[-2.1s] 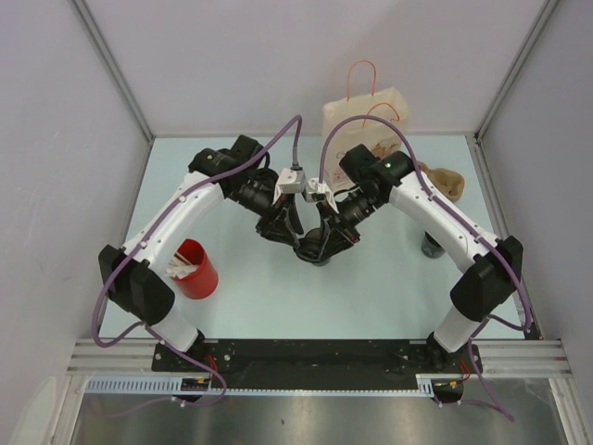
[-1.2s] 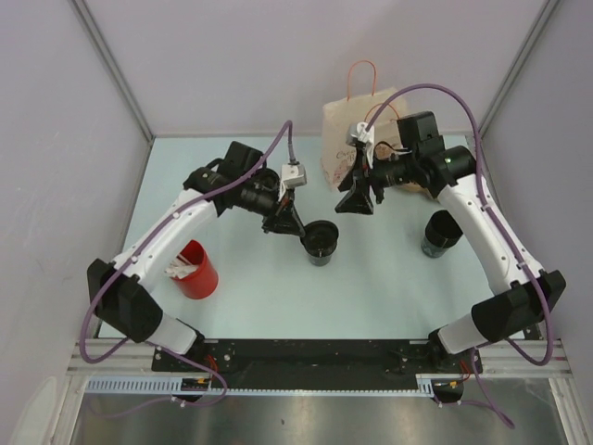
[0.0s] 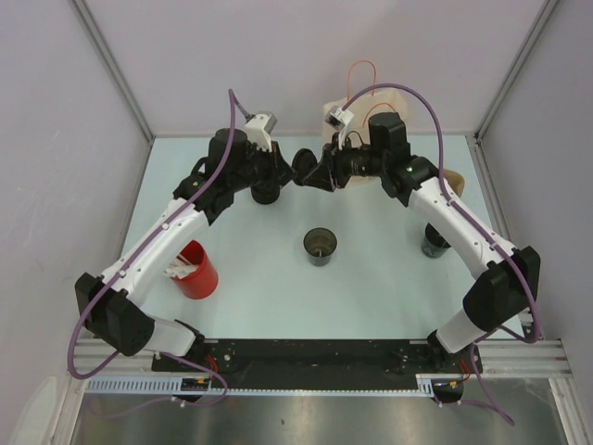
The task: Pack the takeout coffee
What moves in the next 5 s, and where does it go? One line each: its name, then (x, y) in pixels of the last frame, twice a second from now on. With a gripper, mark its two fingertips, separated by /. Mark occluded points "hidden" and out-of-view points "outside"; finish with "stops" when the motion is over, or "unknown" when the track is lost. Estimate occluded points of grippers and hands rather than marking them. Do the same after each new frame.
black cup lid: (304, 167) (305, 167) (306, 166) (307, 166) (310, 169) (317, 175) (320, 200) (320, 239) stops
robot's left gripper: (296, 173)/(297, 173) (297, 174)/(298, 174) (299, 173)/(299, 173) (300, 173)/(301, 173) (298, 174)/(307, 176) (232, 147)/(255, 150) (200, 157)/(224, 156) (196, 162)/(221, 164) (198, 163)/(223, 164) stops
robot's right gripper: (303, 182)/(308, 175) (302, 181)/(306, 176) (302, 175)/(306, 170) (303, 174)/(304, 172) (304, 173)/(305, 173) (320, 176)/(320, 176) (318, 232)/(318, 232) (323, 238)/(323, 237) (325, 251)/(325, 250) stops

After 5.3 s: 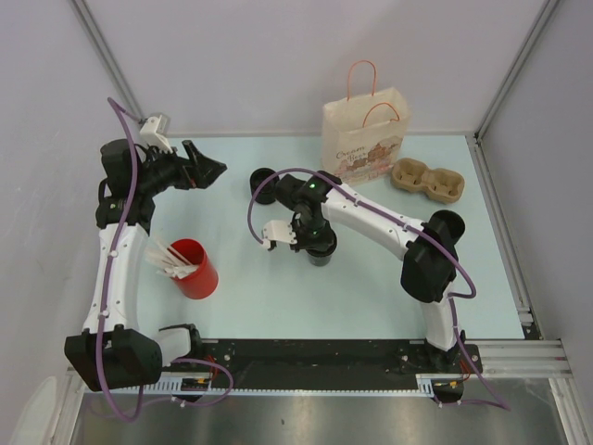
robot's left gripper: (201, 164)/(224, 165) (201, 164)/(225, 165) (202, 165)/(225, 166) (201, 165)/(225, 165) (219, 162)/(243, 166) (279, 177)/(299, 195) (289, 212)/(308, 226) (289, 218)/(307, 232) (293, 222)/(311, 235) (297, 229)/(315, 242) (298, 232)/(315, 245)
robot's right gripper: (323, 249)/(323, 248) (324, 250)/(324, 249) (324, 251)/(323, 247) (321, 251)/(317, 235) (338, 230)/(344, 202) (357, 211)/(376, 197) (338, 219)/(354, 214) (324, 231)/(337, 226) (321, 238)/(333, 233) (320, 241)/(331, 237) (320, 241)/(327, 239)

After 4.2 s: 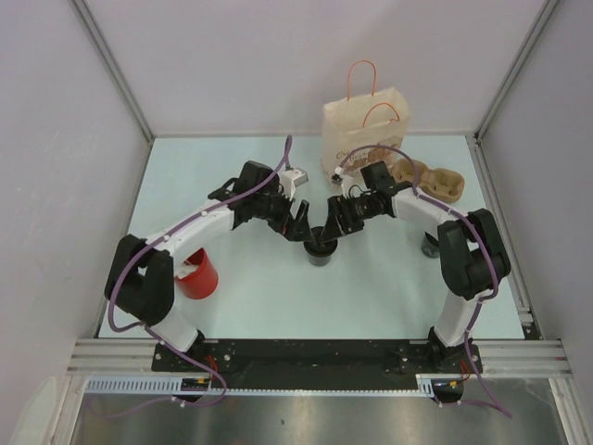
robot's left gripper: (296, 225)/(313, 238) (298, 231)/(315, 244) (300, 231)/(317, 244) (296, 230)/(309, 239) (297, 237)/(305, 243) (297, 240)/(302, 244) (298, 242)/(303, 244) (298, 238)/(302, 238) stops

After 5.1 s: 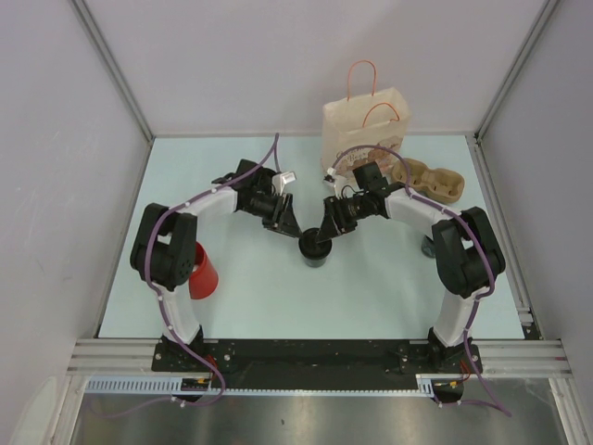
robot's left gripper: (296, 235)/(302, 236) (299, 217)/(304, 218) (300, 228)/(304, 229) (302, 230)/(306, 231) (301, 233)/(305, 234) (301, 235)/(304, 235) (298, 232)/(304, 235) (295, 225)/(306, 231) (301, 227)/(311, 235) (300, 235)/(310, 243) (298, 237)/(309, 245)

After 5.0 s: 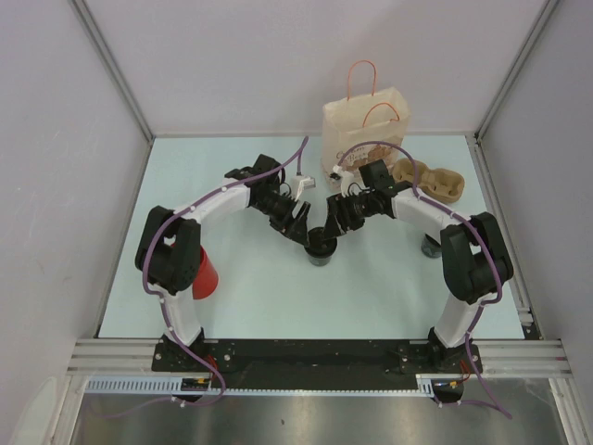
robot's left gripper: (298, 236)/(309, 245) (296, 234)/(308, 242) (297, 225)/(310, 234) (301, 222)/(313, 231) (310, 225)/(321, 235) (312, 233)/(322, 242) (311, 237)/(322, 246) stops
robot's right gripper: (321, 238)/(332, 232) (321, 237)/(331, 232) (321, 240)/(330, 235) (331, 233)/(340, 229) (339, 230)/(347, 228) (339, 231)/(347, 231) (339, 233)/(345, 233) (338, 233)/(341, 235) (334, 232)/(337, 234) stops

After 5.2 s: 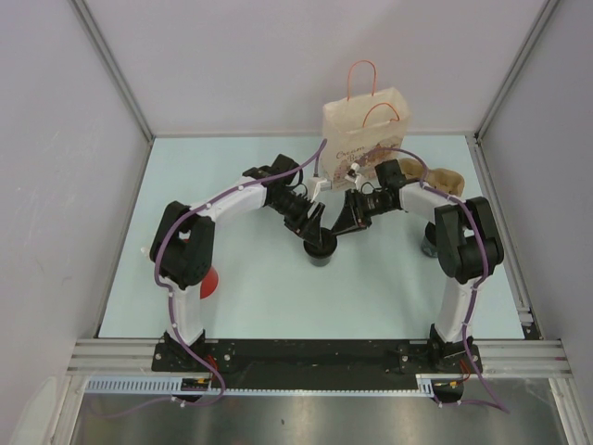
robot's left gripper: (312, 239)/(321, 246) (310, 240)/(320, 247) (311, 240)/(320, 247) (312, 240)/(321, 247) (311, 240)/(320, 247) (310, 240)/(320, 247) (311, 240)/(320, 248) (313, 235)/(323, 245) (313, 228)/(324, 239) (313, 214)/(326, 228) (268, 166)/(287, 182)
robot's right gripper: (331, 233)/(335, 234) (329, 234)/(333, 234) (328, 232)/(334, 232) (325, 228)/(331, 230) (323, 229)/(328, 230) (321, 230)/(328, 228) (332, 219)/(339, 220) (334, 225)/(341, 224) (334, 230)/(342, 227) (337, 229)/(345, 223) (346, 233)/(354, 215)

